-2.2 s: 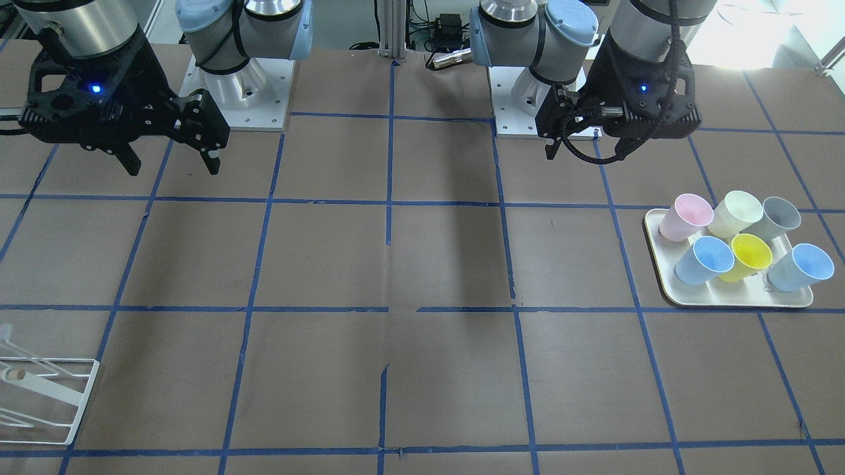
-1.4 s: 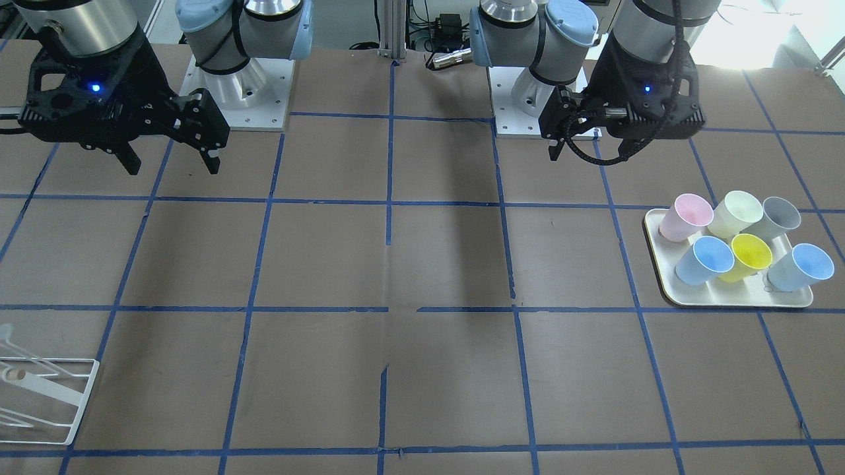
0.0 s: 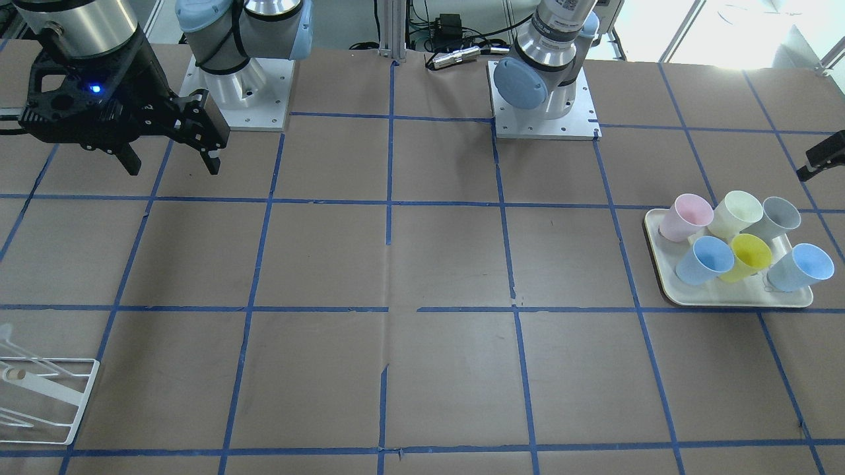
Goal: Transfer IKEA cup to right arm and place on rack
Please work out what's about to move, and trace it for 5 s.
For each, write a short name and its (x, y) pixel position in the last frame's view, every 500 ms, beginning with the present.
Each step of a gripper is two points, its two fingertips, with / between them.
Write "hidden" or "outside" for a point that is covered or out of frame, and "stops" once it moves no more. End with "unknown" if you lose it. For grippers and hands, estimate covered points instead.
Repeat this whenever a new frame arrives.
grey plastic cup: (774, 219) (774, 219) (774, 219) (774, 219) (776, 220) (777, 220) (791, 210) (813, 192) (723, 185) (606, 180) (488, 175)
robot's left gripper: outside/(799, 176) (842, 210)/(800, 206) (829, 219)/(789, 215) (815, 224)/(778, 220) (803, 228)/(782, 225) (794, 226)/(792, 226) (806, 211)/(805, 210) (841, 193)/(839, 192) (785, 198)/(783, 197) (638, 205)/(637, 204) (500, 198)/(499, 196)

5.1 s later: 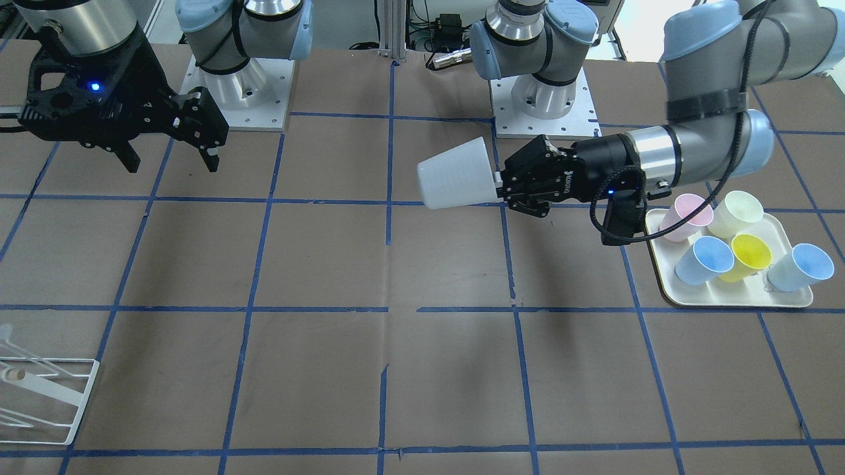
grey plastic cup: (458, 174) (420, 158) (382, 141) (360, 129) (346, 122) (332, 116) (322, 113) (317, 114) (312, 115) stops
robot's left gripper: (471, 192)/(470, 190) (402, 164)/(402, 162) (377, 158)/(377, 156) (372, 149)/(372, 147) (371, 149)/(371, 147) (343, 135)/(343, 134) (332, 129)/(332, 127) (323, 125)/(323, 123) (322, 133)/(323, 132) stops
robot's right gripper: (211, 166)/(139, 166) (205, 163)/(132, 163) (209, 149)/(139, 150) (198, 137)/(141, 143) (165, 119)/(137, 126) (139, 103)/(144, 114) (162, 77)/(177, 82) (189, 54)/(205, 40) (218, 82)/(227, 50) (228, 132)/(238, 93) (268, 132)/(273, 93)

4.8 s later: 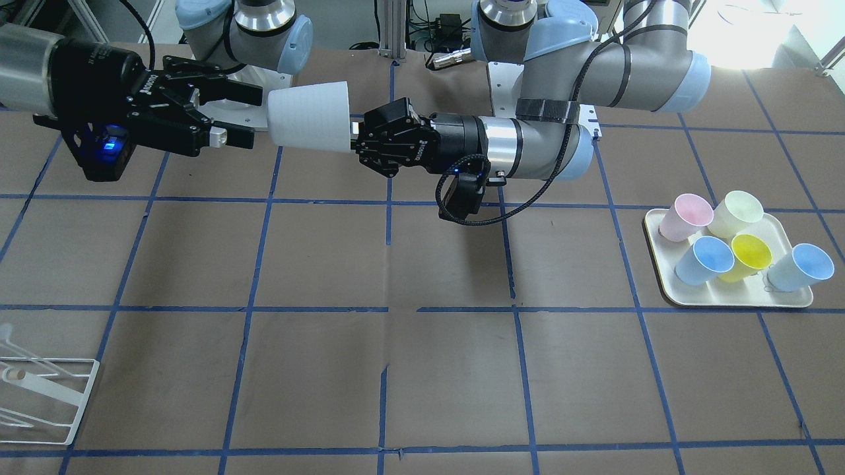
grey plastic cup: (310, 116) (310, 116) (309, 116) (309, 116) (308, 116) (308, 116) (302, 119) (271, 133) (240, 147) (206, 162) (154, 180)
robot's left gripper: (322, 136)/(322, 134) (321, 135)/(321, 134) (321, 136)/(321, 134) (320, 136)/(321, 134) (321, 137)/(321, 135) (321, 138)/(321, 136) (321, 139)/(321, 136) (328, 154)/(331, 115) (345, 153)/(351, 109) (444, 195)/(444, 161) (535, 218)/(507, 197)
robot's right gripper: (250, 136)/(259, 97) (284, 126)/(282, 88) (296, 124)/(292, 87) (299, 128)/(295, 93) (301, 127)/(298, 100) (298, 127)/(295, 100) (296, 128)/(294, 102) (293, 129)/(291, 104) (253, 140)/(254, 116) (198, 162)/(190, 144) (161, 165)/(138, 152)

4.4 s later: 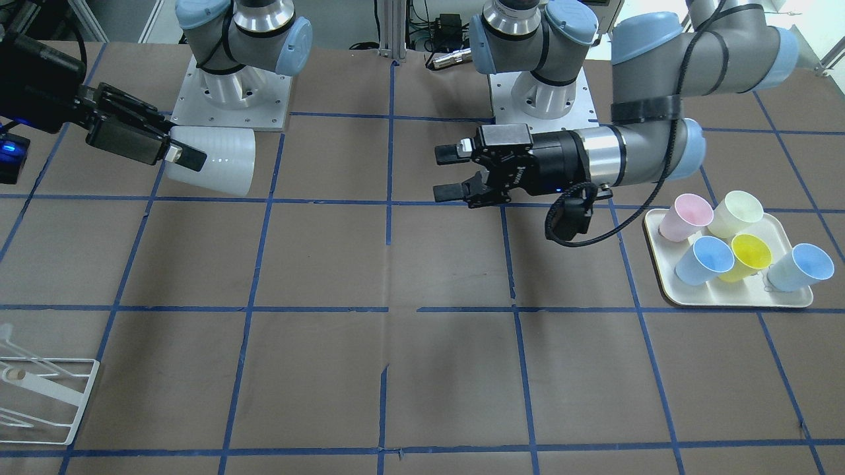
grey plastic cup: (213, 160) (161, 178) (109, 196) (62, 221) (31, 270) (12, 304) (11, 319) (19, 329) (28, 338) stops
robot's left gripper: (430, 191)/(432, 155) (522, 214)/(498, 191) (612, 220)/(561, 210) (621, 193)/(555, 188) stops
robot's right gripper: (205, 160)/(198, 141) (165, 163)/(144, 150) (128, 183)/(94, 172) (73, 208)/(31, 195) (33, 253)/outside (8, 288)/outside (6, 312)/outside (22, 324)/outside (31, 331)/outside (32, 306)/outside (36, 219)/outside

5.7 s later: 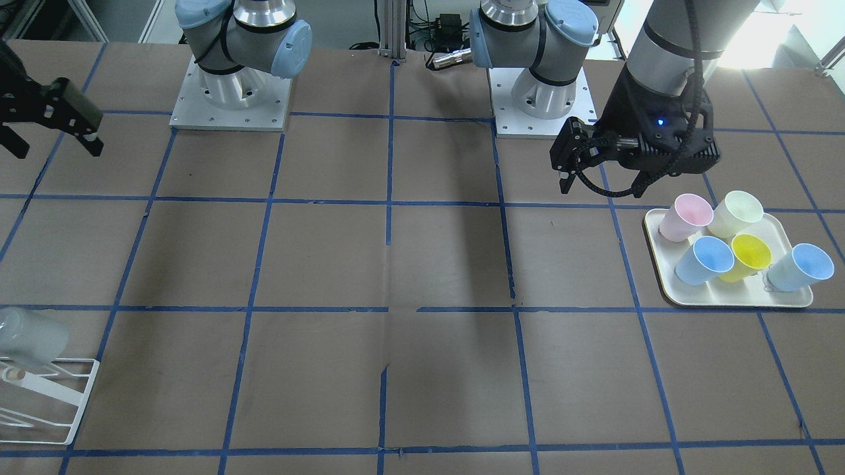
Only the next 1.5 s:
robot's right gripper: (101, 150)/(32, 151) (196, 132)/(126, 136) (219, 131)/(149, 133) (222, 138)/(152, 140)

